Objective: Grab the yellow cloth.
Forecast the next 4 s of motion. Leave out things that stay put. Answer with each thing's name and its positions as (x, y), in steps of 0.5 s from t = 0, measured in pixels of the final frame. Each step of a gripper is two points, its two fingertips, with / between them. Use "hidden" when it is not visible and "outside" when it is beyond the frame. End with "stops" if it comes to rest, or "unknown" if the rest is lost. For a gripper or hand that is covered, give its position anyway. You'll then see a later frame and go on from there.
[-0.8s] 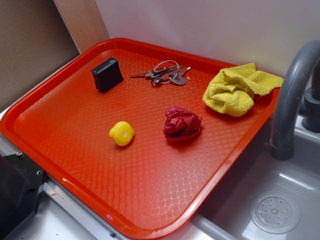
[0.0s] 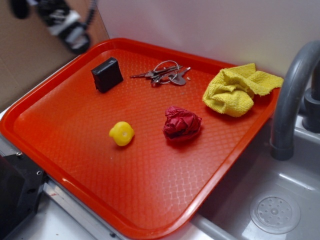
yellow cloth: (238, 89) (238, 89) (239, 90) (239, 91) (238, 92) (238, 91) (234, 88) (139, 53) (44, 19)
robot's right gripper: (63, 9)/(82, 29) (180, 31)/(186, 61) (230, 51)/(236, 71) (226, 67)/(230, 91) (230, 84)/(232, 109) (234, 91)/(237, 111) (229, 96)/(231, 107) (153, 47)/(155, 54) outside

